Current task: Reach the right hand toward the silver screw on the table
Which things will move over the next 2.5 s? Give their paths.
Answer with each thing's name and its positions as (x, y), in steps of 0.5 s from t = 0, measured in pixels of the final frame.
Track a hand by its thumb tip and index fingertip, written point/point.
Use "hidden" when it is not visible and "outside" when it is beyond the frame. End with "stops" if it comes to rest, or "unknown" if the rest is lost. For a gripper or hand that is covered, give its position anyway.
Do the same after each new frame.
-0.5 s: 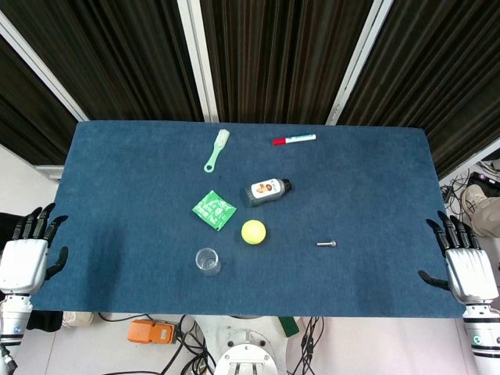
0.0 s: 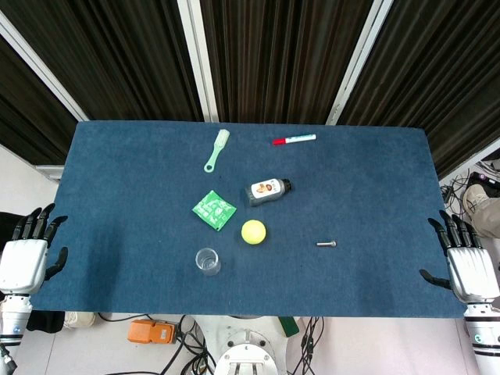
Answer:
right hand: (420, 270)/(429, 219) (408, 261)/(409, 224) (370, 248)/(367, 225) (339, 247)/(336, 231) (333, 247)/(331, 237) (329, 244)/(328, 236)

